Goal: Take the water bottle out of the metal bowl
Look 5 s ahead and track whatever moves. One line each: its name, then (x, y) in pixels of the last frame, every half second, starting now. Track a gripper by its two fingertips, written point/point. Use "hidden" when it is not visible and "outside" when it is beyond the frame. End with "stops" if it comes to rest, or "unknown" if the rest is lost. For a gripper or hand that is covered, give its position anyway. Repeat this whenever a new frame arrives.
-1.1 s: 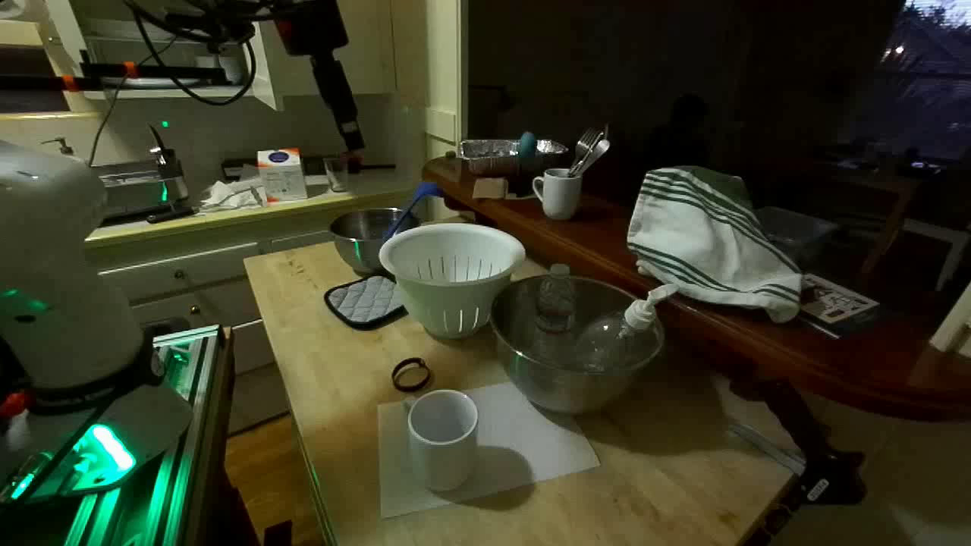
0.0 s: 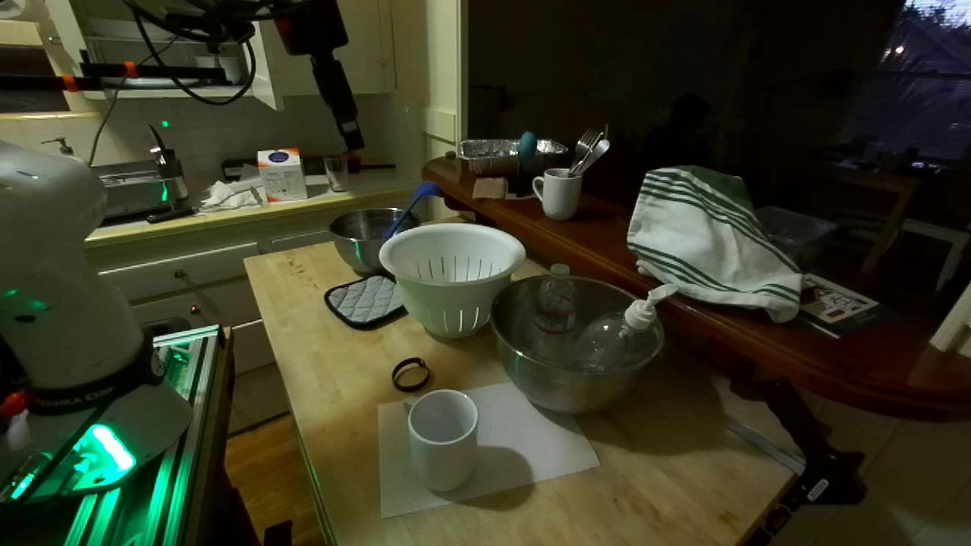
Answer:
clear plastic water bottle: (554, 318) (554, 318) (554, 318) (554, 318) (554, 318) (554, 318) (554, 318) (554, 318) (554, 314) (553, 276) (553, 239)
gripper: (359, 150)/(350, 137) (406, 149)/(399, 136) (466, 213)/(462, 195) (494, 225)/(492, 206) (537, 256)/(537, 234) (565, 284)/(565, 262) (566, 278)/(566, 258) (563, 283)/(565, 265) (562, 281)/(563, 273) (565, 252)/(566, 245) (562, 165)/(560, 160)

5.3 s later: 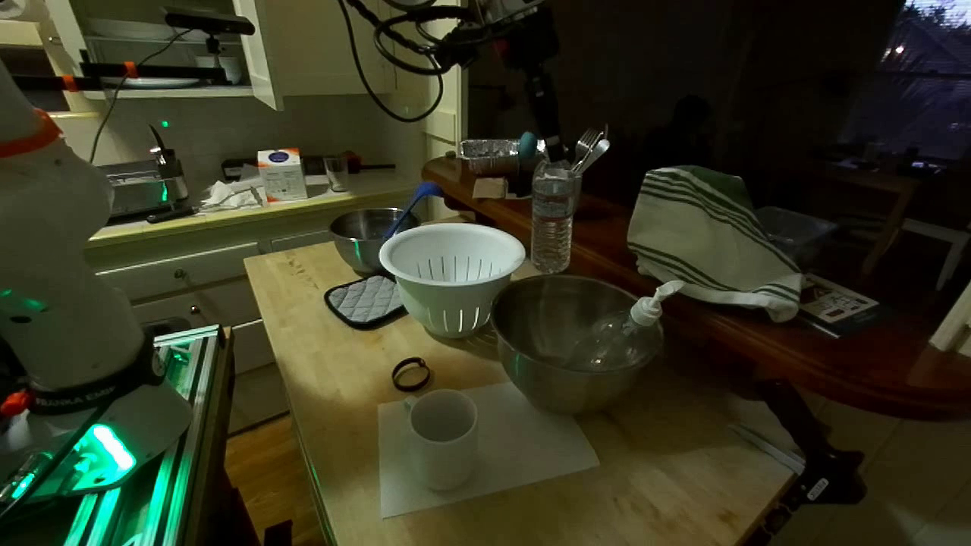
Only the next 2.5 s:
clear plastic water bottle: (552, 214) (586, 174) (601, 170) (606, 180) (607, 190) (608, 191)
gripper: (559, 161)/(558, 155) (592, 123)/(588, 119) (618, 111)/(611, 109) (613, 141)/(608, 137) (625, 138)/(615, 132) (629, 105)/(610, 97)

